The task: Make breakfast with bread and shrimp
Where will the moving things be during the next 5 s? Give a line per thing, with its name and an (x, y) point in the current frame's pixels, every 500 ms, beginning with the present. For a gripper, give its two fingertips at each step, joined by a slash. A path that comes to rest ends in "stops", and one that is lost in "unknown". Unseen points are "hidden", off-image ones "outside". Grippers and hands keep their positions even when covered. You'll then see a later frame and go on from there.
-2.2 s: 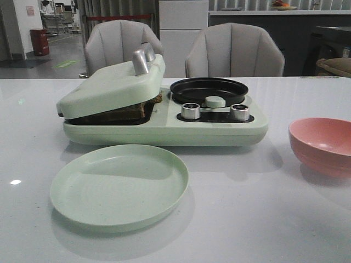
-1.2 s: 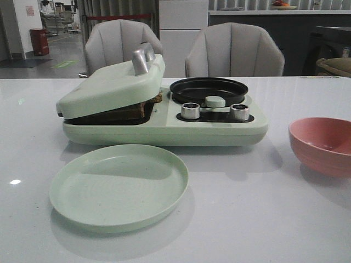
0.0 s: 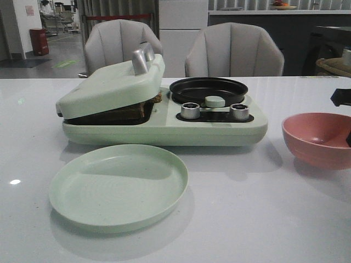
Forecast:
pink bowl: (321, 141) (311, 75) (266, 51) (221, 29) (218, 23) (207, 60) (202, 48) (215, 23) (214, 4) (262, 19) (313, 72)
shrimp: hidden hidden hidden (211, 50) (214, 47) (208, 94) (206, 88) (196, 93) stops
robot's right gripper: outside (337, 75)/(348, 76) (259, 26)/(269, 26) (242, 26)/(251, 25) (244, 5)/(253, 3) (224, 44)/(232, 38) (217, 25)/(223, 17) (237, 10)/(247, 8) outside (294, 4)/(305, 6) (345, 79)/outside

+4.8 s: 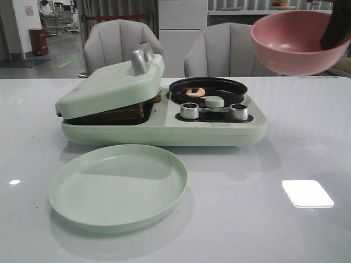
pink bowl: (301, 43) (330, 113) (329, 143) (327, 151) stops
robot's right gripper: (330, 43)/(342, 45) outside outside outside (338, 30)/outside outside outside stops

